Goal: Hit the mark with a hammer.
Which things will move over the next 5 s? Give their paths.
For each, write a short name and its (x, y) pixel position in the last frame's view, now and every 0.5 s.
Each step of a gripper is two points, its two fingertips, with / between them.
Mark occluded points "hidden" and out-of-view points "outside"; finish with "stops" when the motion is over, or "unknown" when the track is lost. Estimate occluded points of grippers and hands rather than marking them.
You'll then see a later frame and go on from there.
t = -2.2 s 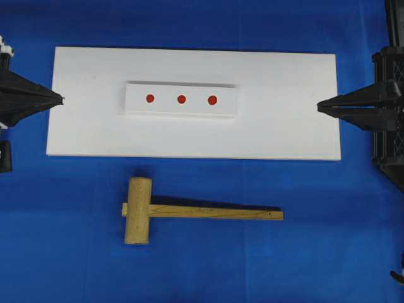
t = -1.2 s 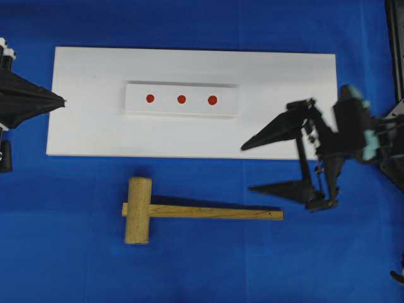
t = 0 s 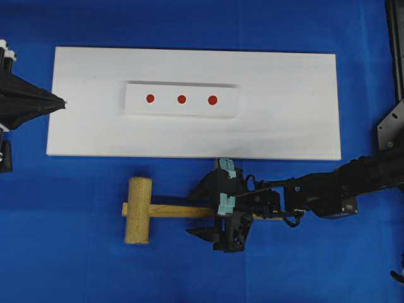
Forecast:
wooden mallet: (202, 211) (205, 214) (211, 203) (218, 183) (222, 114) (212, 101) (209, 88) stops
left gripper: (66, 102)/(66, 107) (66, 103)/(66, 108) (66, 103)/(66, 108) (64, 102)/(64, 107) (64, 102)/(64, 107) (64, 103)/(64, 108) (64, 102)/(64, 108) (64, 95)/(63, 107) (69, 67)/(65, 105) (104, 63)/(104, 101) (139, 67)/(141, 98)
right gripper: (187, 199)/(186, 230) (186, 203)/(185, 224) (190, 194)/(188, 210) (195, 175)/(195, 191) (195, 106)/(194, 122) (185, 93)/(187, 109) (179, 81)/(186, 98) stops

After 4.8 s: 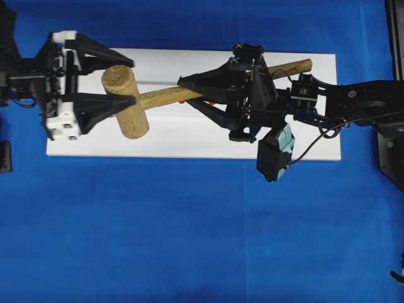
wooden mallet: (208, 90) (208, 88) (207, 85) (204, 89) (201, 94) (201, 97) (201, 100) (205, 100) (231, 100) (254, 94) (248, 84)
left gripper: (134, 64)/(136, 100) (147, 73)/(149, 95) (147, 73)/(149, 95) (146, 76)/(147, 101) (145, 79)/(146, 107) (145, 82)/(145, 111) (144, 84)/(144, 114) (139, 81)/(140, 114) (108, 73)/(107, 113) (74, 73)/(73, 114) (72, 75)/(72, 115)
right gripper: (177, 83)/(185, 101) (177, 81)/(184, 99) (179, 75)/(184, 98) (182, 75)/(185, 105) (184, 76)/(186, 113) (178, 84)/(179, 116) (179, 95)/(179, 106) (184, 96)/(184, 106) (213, 96)/(213, 106) (238, 89)/(236, 100) (233, 77)/(229, 89)

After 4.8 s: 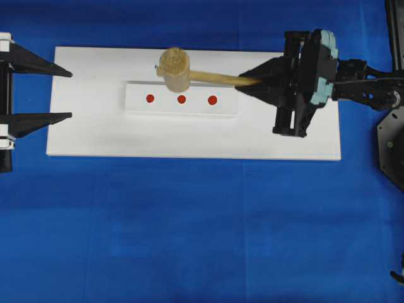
wooden mallet: (252, 82) (239, 87) (226, 93) (220, 98) (242, 87) (251, 91) (252, 94) (259, 97) (276, 100) (282, 102) (282, 100)
right gripper: (239, 76)/(235, 88) (224, 80)/(220, 92) (208, 85)/(205, 97) (203, 90)/(199, 101) (228, 80)/(223, 91) (238, 84)/(234, 95) (238, 87)/(234, 98) (245, 90)/(241, 101) (263, 93)/(259, 105) (268, 95)/(264, 107) (267, 93)/(263, 105)

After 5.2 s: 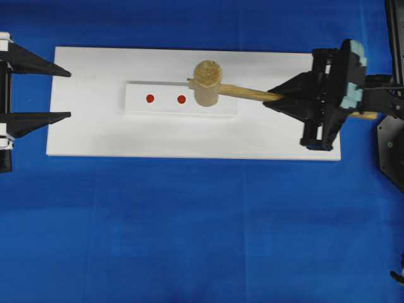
wooden mallet: (282, 98) (232, 105) (216, 109) (212, 110) (212, 110) (212, 110) (214, 109) (214, 110) (208, 105) (202, 108) (198, 122)
left gripper: (71, 74)/(71, 114) (72, 75)/(72, 115) (79, 75)/(80, 114) (112, 76)/(113, 115) (140, 77)/(142, 116) (146, 81)/(148, 112) (147, 82)/(150, 109) (146, 83)/(149, 108) (138, 93)/(144, 105) (134, 106)/(140, 111) (133, 118)/(140, 123)
right gripper: (268, 92)/(263, 104) (218, 97)/(215, 109) (200, 102)/(197, 114) (195, 104)/(192, 116) (195, 104)/(192, 116) (195, 103)/(192, 116) (197, 102)/(194, 115) (197, 98)/(195, 125) (195, 95)/(194, 132) (189, 96)/(190, 133) (183, 101)/(185, 134)

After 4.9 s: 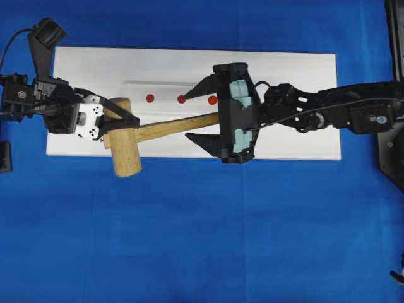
wooden mallet: (198, 122) (199, 122) (199, 122) (223, 118) (247, 114) (252, 122) (254, 174) (239, 209) (209, 211) (203, 211) (201, 209)
left gripper: (133, 117)/(140, 122) (134, 118)/(141, 123) (134, 118)/(141, 123) (115, 112)/(122, 123) (96, 106)/(102, 123) (89, 98)/(95, 120) (87, 81)/(91, 114) (86, 77)/(90, 113) (85, 77)/(89, 113) (81, 75)/(85, 111) (79, 74)/(82, 110)
right gripper: (183, 98)/(185, 134) (181, 115)/(186, 131) (181, 116)/(186, 131) (205, 111)/(207, 126) (230, 107)/(229, 122) (236, 114)/(234, 129) (239, 166)/(237, 182) (222, 201)/(221, 217) (194, 202)/(192, 218) (188, 203)/(187, 218) (188, 201)/(187, 216)

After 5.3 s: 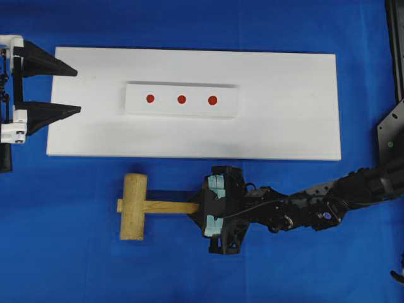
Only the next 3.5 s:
left gripper: (78, 73)/(81, 109) (78, 73)/(81, 109) (78, 73)/(81, 109) (78, 73)/(81, 109) (76, 71)/(79, 108) (61, 72)/(63, 110) (52, 80)/(54, 118) (51, 83)/(52, 119)
right gripper: (189, 200)/(187, 215) (188, 200)/(187, 215) (189, 189)/(190, 217) (203, 138)/(204, 176) (253, 87)/(253, 130) (306, 89)/(307, 129) (321, 96)/(320, 133) (322, 97)/(321, 133)

